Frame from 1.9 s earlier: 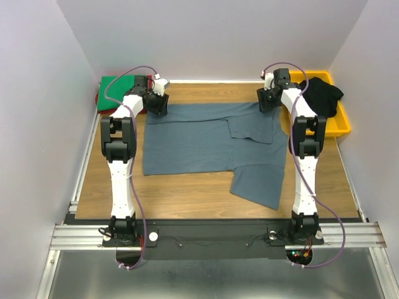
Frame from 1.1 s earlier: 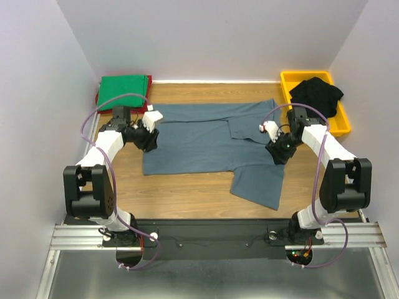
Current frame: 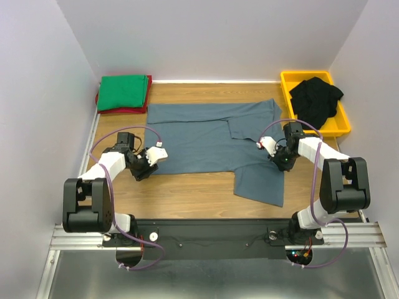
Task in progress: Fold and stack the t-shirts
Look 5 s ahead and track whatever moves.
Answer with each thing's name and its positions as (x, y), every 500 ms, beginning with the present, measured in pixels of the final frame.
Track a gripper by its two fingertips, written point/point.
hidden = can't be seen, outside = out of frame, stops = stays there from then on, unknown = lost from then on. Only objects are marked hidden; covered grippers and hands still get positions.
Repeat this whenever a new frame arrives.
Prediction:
blue-grey t-shirt: (223, 146) (223, 146) (223, 148) (224, 150) (225, 151) (224, 146) (223, 141) stops
robot's left gripper: (144, 167)/(148, 176) (146, 168)/(149, 177) (147, 174)/(147, 174) (145, 175)/(145, 175) (146, 161)/(146, 161) (148, 142)/(148, 142) (151, 138)/(151, 138) (151, 138)/(151, 138) (149, 134)/(151, 138) (155, 124)/(159, 132) (159, 140)/(163, 144)
robot's right gripper: (280, 170)/(280, 170) (280, 170)/(280, 170) (283, 179)/(283, 179) (285, 176)/(285, 176) (285, 164)/(285, 164) (285, 145)/(285, 145) (280, 145)/(280, 145) (281, 140)/(281, 140) (276, 141)/(281, 135) (280, 151)/(286, 145) (273, 147)/(278, 145)

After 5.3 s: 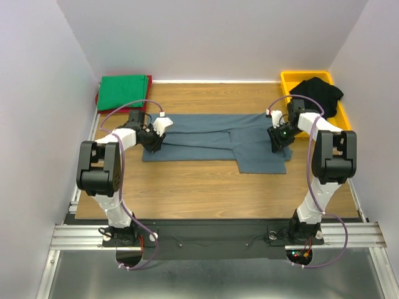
blue-grey t-shirt: (221, 140) (218, 149) (218, 149) (218, 149) (218, 149) (217, 148) (214, 146) stops
robot's left gripper: (157, 145)/(159, 149) (157, 150)/(161, 156) (228, 165)/(227, 176) (238, 173)/(236, 183) (242, 178)/(240, 186) (242, 182)/(242, 182) (243, 153)/(243, 153) (241, 127)/(241, 127) (238, 128)/(238, 128) (233, 123)/(233, 123) (231, 135)/(231, 135)
robot's right gripper: (273, 152)/(278, 150) (278, 158)/(284, 154) (282, 182)/(289, 179) (282, 185)/(288, 183) (281, 184)/(285, 183) (282, 183)/(282, 183) (283, 151)/(283, 151) (278, 127)/(278, 127) (276, 123)/(276, 123) (271, 118)/(271, 118) (272, 128)/(272, 128)

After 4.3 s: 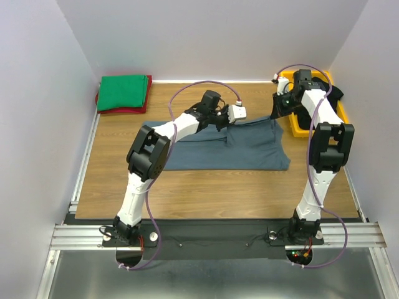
blue-grey t-shirt: (214, 145) (214, 145) (214, 145) (214, 145) (214, 145) (214, 145) (211, 141) (208, 135) (205, 133) (197, 141) (195, 149)
robot's left gripper: (234, 124)/(234, 124) (231, 133)/(231, 133) (237, 140)/(237, 140) (235, 150)/(235, 154) (224, 139)/(225, 143) (237, 138)/(238, 140) (229, 143)/(231, 146) (176, 115)/(180, 120) (160, 133)/(162, 136) (157, 152)/(158, 155) (183, 167)/(184, 171)
robot's right gripper: (272, 118)/(272, 118) (271, 124)/(271, 124) (275, 134)/(275, 134) (278, 146)/(280, 145) (272, 131)/(275, 130) (264, 137)/(267, 136) (266, 140)/(269, 139) (256, 114)/(259, 113) (253, 100)/(259, 98) (257, 118)/(263, 116) (249, 127)/(254, 127)

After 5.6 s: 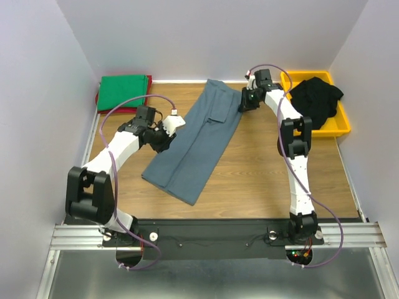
blue-grey t-shirt: (196, 143) (201, 139) (214, 147) (220, 153) (219, 151) (217, 146) (215, 143) (215, 143) (214, 143) (211, 144) (211, 144)
robot's left gripper: (166, 144)/(169, 148) (174, 153)/(174, 155) (199, 178)/(199, 178) (199, 170)/(199, 173) (196, 137)/(198, 139) (193, 122)/(194, 123) (187, 119)/(188, 120) (181, 126)/(185, 134) (181, 160)/(183, 168) (183, 182)/(183, 191) (189, 198)/(185, 209)
robot's right gripper: (240, 110)/(243, 110) (237, 106)/(245, 104) (239, 108)/(250, 104) (229, 133)/(236, 131) (225, 132)/(231, 131) (222, 124)/(228, 124) (220, 124)/(229, 123) (240, 141)/(246, 133) (239, 186)/(242, 180) (237, 191)/(241, 180) (244, 211)/(242, 194)

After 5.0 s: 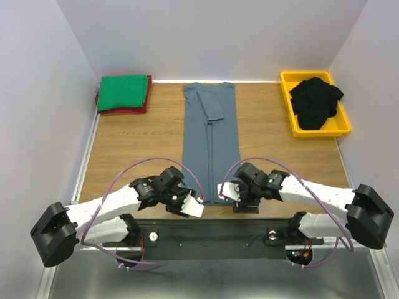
blue-grey t-shirt: (211, 144) (211, 144) (211, 140) (211, 136) (211, 130) (211, 124) (211, 122) (211, 122) (211, 122) (211, 126) (211, 137)
robot's left gripper: (189, 198)/(185, 209) (191, 199)/(188, 205) (191, 199)/(191, 199) (189, 181)/(189, 181) (189, 158)/(189, 158) (190, 135)/(190, 135) (189, 126)/(189, 127) (182, 112)/(184, 118) (189, 143)/(191, 148) (189, 153)/(190, 155) (182, 164)/(183, 171)
robot's right gripper: (244, 211)/(242, 194) (239, 203)/(238, 197) (240, 196)/(240, 196) (241, 176)/(241, 176) (240, 152)/(240, 152) (238, 133)/(238, 133) (235, 128)/(235, 125) (239, 117)/(243, 109) (230, 141)/(234, 138) (231, 151)/(234, 148) (239, 166)/(243, 159)

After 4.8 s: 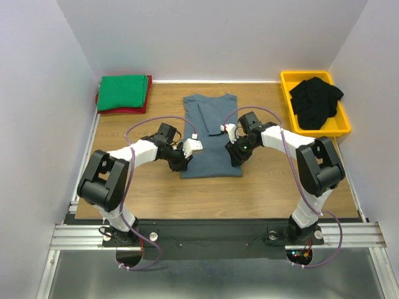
blue-grey t-shirt: (211, 137) (211, 137) (211, 137) (212, 148) (213, 160) (213, 163) (213, 163) (215, 176) stops
robot's left gripper: (186, 166)/(186, 169) (185, 171)/(185, 178) (187, 172)/(187, 178) (187, 175)/(187, 175) (187, 191)/(187, 191) (185, 165)/(185, 165) (186, 157)/(186, 158) (187, 172)/(187, 172) (196, 149)/(196, 159) (212, 162)/(212, 170) (214, 171)/(214, 173)
robot's right gripper: (233, 165)/(237, 161) (238, 181)/(240, 170) (239, 175)/(239, 171) (241, 174)/(241, 174) (249, 186)/(249, 186) (247, 169)/(247, 169) (240, 159)/(240, 159) (242, 176)/(242, 174) (230, 142)/(233, 136) (216, 146)/(220, 143) (211, 150)/(213, 149)

